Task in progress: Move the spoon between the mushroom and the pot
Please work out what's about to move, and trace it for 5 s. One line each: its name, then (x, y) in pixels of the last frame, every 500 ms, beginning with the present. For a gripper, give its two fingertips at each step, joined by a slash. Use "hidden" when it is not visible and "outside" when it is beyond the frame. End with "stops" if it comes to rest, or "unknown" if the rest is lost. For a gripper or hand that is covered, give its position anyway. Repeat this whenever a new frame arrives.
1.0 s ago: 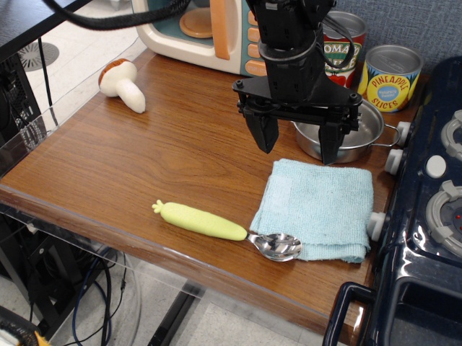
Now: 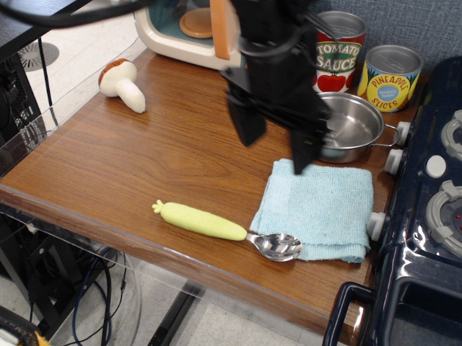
spoon with yellow-green handle: (226, 230) (226, 230) (226, 230) (226, 230) (226, 230) (229, 225) (206, 218) (202, 154) (195, 98) (202, 87) (206, 92)
black robot gripper: (248, 146)/(299, 174) (222, 151)/(239, 189) (225, 159)/(211, 199) (239, 190)/(216, 230) (238, 212)/(219, 251) (236, 220)/(225, 243) (214, 215)/(203, 237) (204, 150)/(199, 170) (195, 94)/(194, 112) (203, 83)/(204, 100) (206, 88)/(209, 104)

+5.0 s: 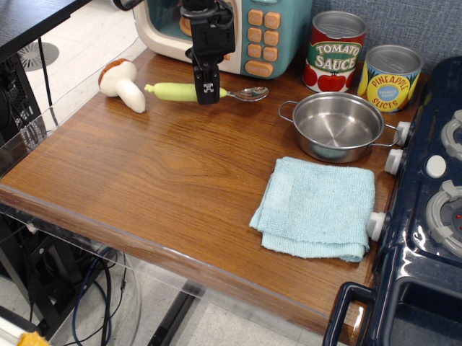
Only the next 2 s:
spoon with yellow-green handle: (206, 92) (205, 102) (207, 107) stops
black robot gripper: (206, 88)/(209, 104) (205, 97)/(209, 117) (205, 102)/(214, 130) (202, 69)/(213, 95) (206, 58)/(216, 86)

